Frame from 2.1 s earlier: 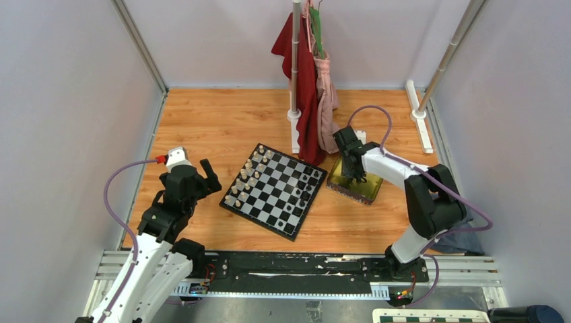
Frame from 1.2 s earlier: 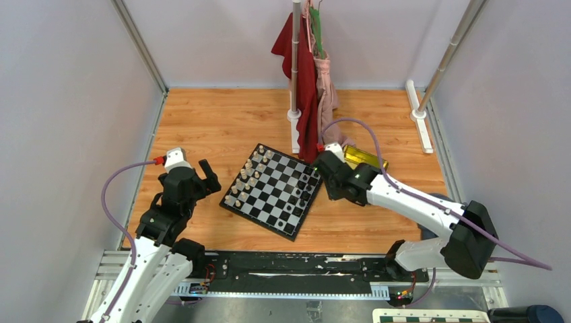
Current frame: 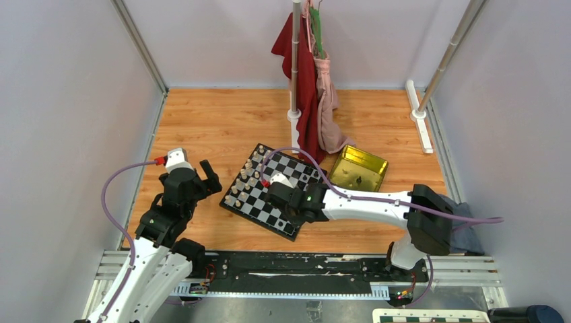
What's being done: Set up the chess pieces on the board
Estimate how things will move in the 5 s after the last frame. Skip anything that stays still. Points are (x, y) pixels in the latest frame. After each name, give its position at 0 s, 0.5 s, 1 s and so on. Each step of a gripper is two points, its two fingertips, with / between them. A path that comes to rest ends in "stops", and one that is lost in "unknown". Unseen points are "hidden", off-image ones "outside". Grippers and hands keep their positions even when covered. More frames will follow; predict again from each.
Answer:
robot's right gripper: (296, 218)/(296, 217) (292, 219)/(293, 219) (291, 218)/(292, 218) (292, 219)/(293, 218) (292, 220)/(294, 218) (292, 220)/(295, 217) (291, 217)/(294, 214) (290, 202)/(297, 196) (334, 173)/(348, 170) (356, 172)/(371, 172) (357, 174)/(367, 175)

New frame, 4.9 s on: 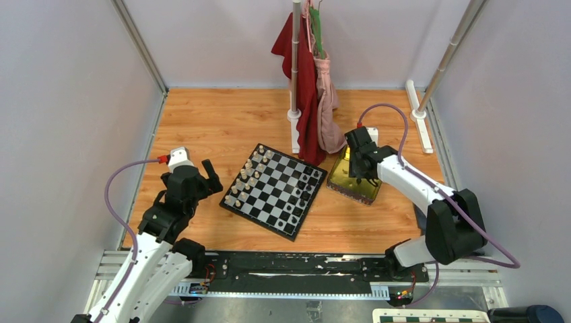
robot's right gripper: (357, 173)/(368, 174) (356, 177)/(364, 177) (359, 179)/(361, 179) (360, 179)/(361, 179) (361, 176)/(362, 176) (359, 176)/(360, 176) (343, 180)/(344, 180) (328, 174)/(329, 174) (321, 176)/(322, 176) (318, 180)/(319, 179) (315, 181)/(316, 180)

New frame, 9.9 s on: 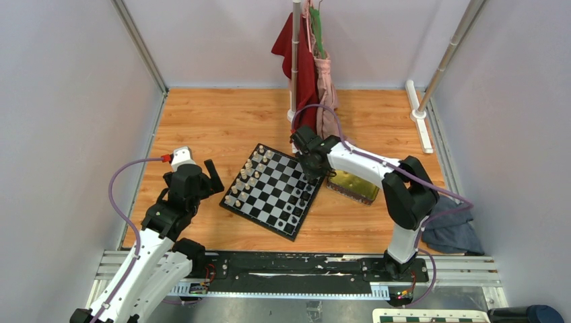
gold metal tin: (357, 175) (357, 175) (357, 175) (357, 175) (357, 175) (357, 175) (357, 175) (357, 175) (356, 172) (356, 168) (362, 159)
robot's left gripper: (192, 185)/(218, 176) (192, 185)/(218, 176) (192, 185)/(218, 176) (187, 185)/(213, 175) (186, 179)/(213, 170) (192, 167)/(218, 158) (194, 161)/(220, 153) stops
robot's right gripper: (310, 178)/(315, 176) (312, 176)/(317, 175) (317, 173)/(323, 171) (343, 175)/(351, 173) (363, 180)/(372, 180) (376, 174)/(385, 176) (383, 173)/(391, 175) (384, 169)/(392, 171) (385, 168)/(387, 169) (386, 166)/(386, 166) (394, 157)/(394, 157)

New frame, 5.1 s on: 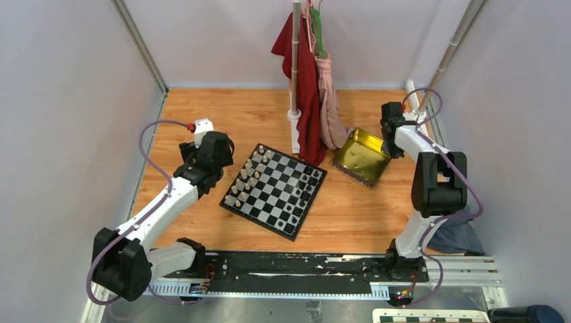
gold metal tin: (363, 157) (372, 146) (379, 137) (385, 132) (385, 132) (381, 142) (378, 148) (378, 150) (376, 153) stops
robot's left gripper: (194, 160)/(221, 153) (194, 160)/(221, 152) (195, 160)/(221, 152) (195, 160)/(221, 152) (195, 160)/(221, 152) (193, 159)/(219, 150) (192, 161)/(218, 151) (189, 162)/(215, 152) (187, 165)/(213, 155) (185, 173)/(211, 162) (179, 174)/(205, 161)
robot's right gripper: (395, 156)/(395, 156) (411, 143)/(411, 143) (417, 134)/(417, 134) (424, 126)/(424, 126) (427, 121)/(427, 121) (417, 139)/(417, 139) (412, 149)/(412, 149) (411, 151)/(411, 151) (409, 155)/(409, 155) (406, 158)/(409, 159) (403, 151)/(412, 155)

